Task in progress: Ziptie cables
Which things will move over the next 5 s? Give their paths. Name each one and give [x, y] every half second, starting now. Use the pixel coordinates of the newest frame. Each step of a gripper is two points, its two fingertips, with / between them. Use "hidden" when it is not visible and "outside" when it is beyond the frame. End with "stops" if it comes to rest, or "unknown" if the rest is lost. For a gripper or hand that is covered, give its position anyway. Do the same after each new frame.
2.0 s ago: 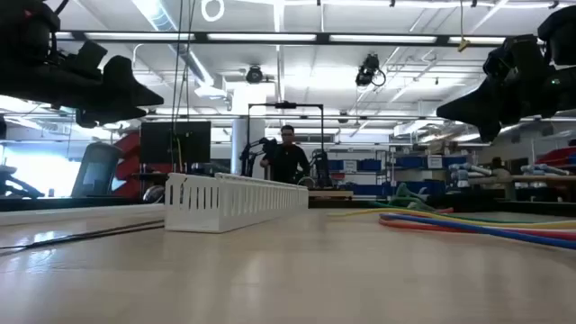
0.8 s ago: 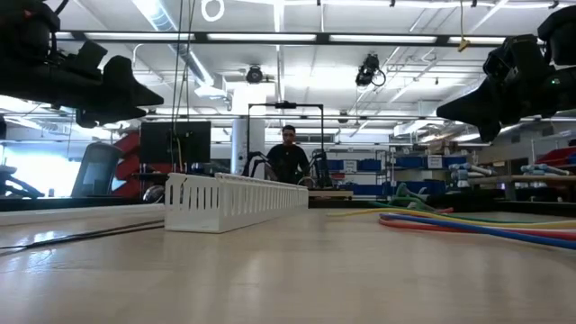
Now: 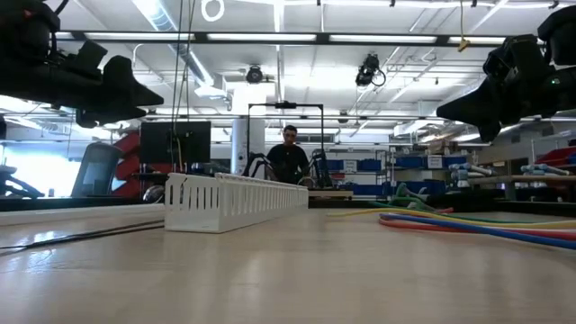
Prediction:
robot's right gripper: [438, 112]/[438, 113] [438, 112]/[438, 113] [438, 112]/[438, 113] [438, 112]/[438, 113] [438, 112]/[438, 113] [437, 108]/[437, 108] [413, 108]/[413, 108] [323, 136]/[323, 136] [257, 131]/[257, 131] [241, 137]/[241, 137] [242, 137]/[242, 137]

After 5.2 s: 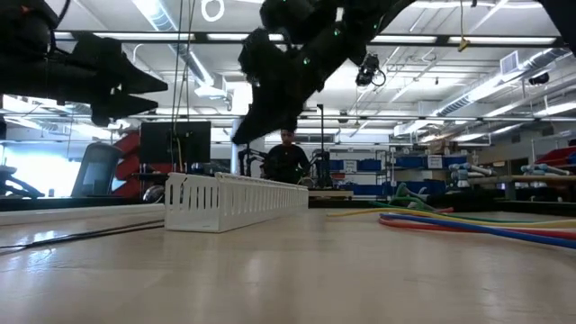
white slotted cable duct: [236, 202] [262, 202] [287, 202] [313, 202] [337, 195] [361, 188] [381, 185] [377, 196] [366, 201] stops
yellow cable: [455, 218] [459, 218] [464, 218] [468, 218] [475, 218] [481, 218] [489, 218] stops
blue cable: [481, 229] [482, 230] [482, 230] [482, 230] [488, 230] [493, 230] [498, 229] stops
red cable: [475, 229] [476, 229] [476, 229] [477, 229] [486, 228] [495, 227] [503, 226] stops
robot's left gripper: [160, 106]/[169, 88] [171, 117]/[172, 105] [175, 111]/[174, 107] [173, 127]/[173, 126] [180, 128]/[180, 128] [182, 148]/[182, 148] [184, 162]/[184, 162] [197, 144]/[197, 144] [196, 145]/[196, 145] [189, 145]/[189, 145] [191, 185]/[191, 185]
robot's right gripper: [233, 144]/[233, 144] [267, 185]/[267, 185] [322, 199]/[322, 199] [279, 134]/[279, 134] [263, 176]/[263, 176] [356, 203]/[356, 203] [365, 165]/[365, 165] [359, 173]/[359, 173] [355, 162]/[355, 162] [390, 122]/[390, 122] [439, 165]/[439, 165]

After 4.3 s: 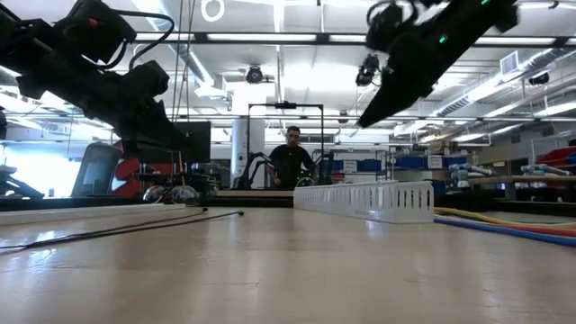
black zip tie: [106, 231] [106, 231] [106, 231] [106, 231] [106, 231] [106, 231] [105, 223] [104, 209] [157, 188] [192, 211] [153, 217]
robot's left gripper: [192, 150]/[192, 150] [192, 159]/[192, 159] [203, 179]/[206, 178] [204, 186]/[214, 180] [199, 191]/[207, 189] [202, 209]/[210, 209] [197, 212]/[203, 213] [232, 190]/[232, 190] [255, 97]/[255, 97] [229, 81]/[229, 81] [240, 121]/[241, 120]
robot's right gripper: [361, 123]/[361, 123] [429, 160]/[430, 160] [443, 166]/[443, 166] [442, 164]/[442, 164] [441, 163]/[441, 163] [441, 164]/[441, 164] [438, 162]/[438, 162] [436, 160]/[436, 160] [433, 157]/[433, 157] [386, 114]/[386, 114] [373, 111]/[373, 111]

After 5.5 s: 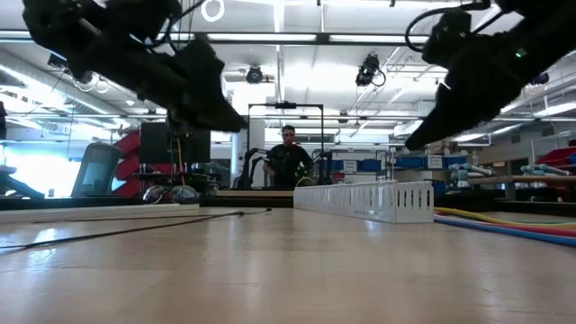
black zip tie: [153, 217] [153, 217] [158, 207] [182, 160] [180, 134] [187, 126] [212, 148] [216, 147] [217, 146] [222, 148] [240, 156]
robot's left gripper: [240, 133]/[248, 129] [260, 193]/[268, 194] [267, 215]/[268, 215] [287, 118]/[287, 118] [246, 49]/[246, 49] [238, 37]/[238, 37] [272, 64]/[272, 64] [279, 64]/[279, 64] [280, 62]/[280, 62] [281, 70]/[282, 64] [271, 65]/[273, 52]
robot's right gripper: [408, 144]/[408, 144] [430, 161]/[430, 161] [433, 162]/[433, 162] [434, 159]/[434, 159] [394, 129]/[394, 129] [335, 92]/[336, 94] [269, 104]/[273, 109] [264, 93]/[266, 99] [259, 83]/[260, 86] [260, 88]/[260, 88] [275, 101]/[275, 101]

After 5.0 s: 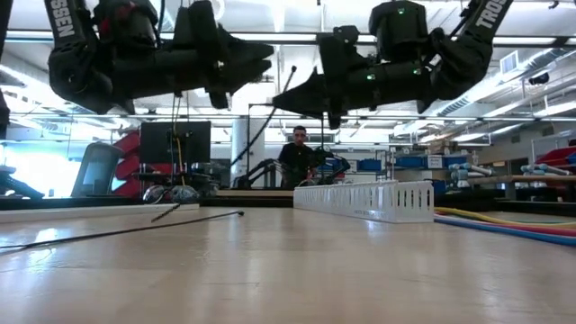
black zip tie: [240, 156] [254, 143] [255, 140] [258, 141] [260, 142] [260, 139] [260, 142] [253, 148] [244, 130] [249, 132] [247, 143]
robot's left gripper: [271, 65]/[273, 52] [271, 104]/[283, 106] [282, 113]/[291, 119] [284, 107]/[291, 111] [287, 108]/[293, 111] [289, 110]/[290, 110] [291, 116]/[291, 116] [281, 127]/[281, 127] [271, 87]/[271, 87] [273, 101]/[273, 101] [273, 109]/[273, 109]
robot's right gripper: [275, 101]/[275, 101] [287, 92]/[287, 92] [287, 89]/[287, 89] [290, 96]/[290, 96] [289, 95]/[289, 95] [289, 95]/[289, 95] [287, 100]/[288, 101] [315, 96]/[319, 101] [315, 97]/[317, 101] [278, 80]/[280, 84] [275, 73]/[278, 77]

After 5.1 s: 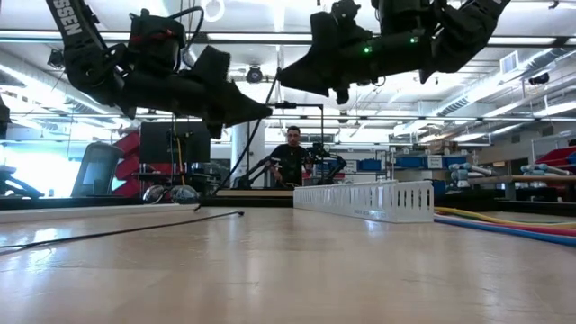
black zip tie: [247, 146] [234, 145] [233, 148] [233, 149] [234, 149] [235, 149] [244, 155] [259, 149] [261, 148] [257, 148] [236, 144]
robot's left gripper: [271, 114]/[271, 114] [256, 116]/[256, 116] [252, 126]/[252, 126] [257, 121]/[257, 121] [257, 121]/[257, 121] [256, 121]/[258, 121] [261, 128]/[261, 128] [271, 133]/[271, 133] [269, 134]/[269, 134] [267, 139]/[267, 139] [234, 122]/[234, 122]
robot's right gripper: [277, 76]/[280, 80] [262, 91]/[267, 94] [255, 97]/[260, 100] [258, 99]/[261, 101] [259, 100]/[259, 100] [258, 101]/[258, 101] [265, 113]/[266, 113] [267, 110]/[267, 111] [267, 108]/[267, 110] [265, 107]/[266, 108] [256, 115]/[258, 116]

